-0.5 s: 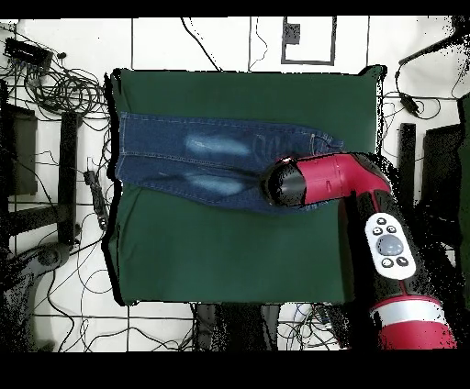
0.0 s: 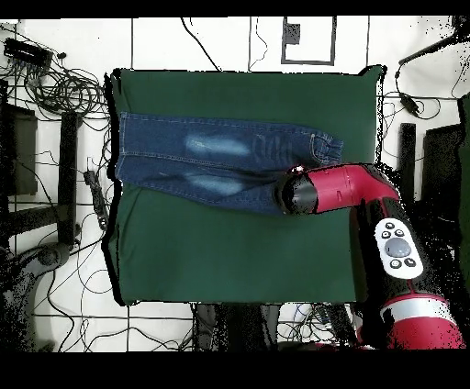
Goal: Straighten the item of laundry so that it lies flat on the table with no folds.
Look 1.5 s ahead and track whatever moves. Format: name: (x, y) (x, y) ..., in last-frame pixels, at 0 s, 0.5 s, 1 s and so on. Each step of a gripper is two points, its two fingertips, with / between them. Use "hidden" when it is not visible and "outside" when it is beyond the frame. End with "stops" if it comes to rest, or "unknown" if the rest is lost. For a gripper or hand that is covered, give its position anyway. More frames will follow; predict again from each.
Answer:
red robot arm's gripper: (285, 195)/(288, 199) (282, 206)/(285, 209) (283, 209)/(287, 218) (286, 208)/(291, 220)

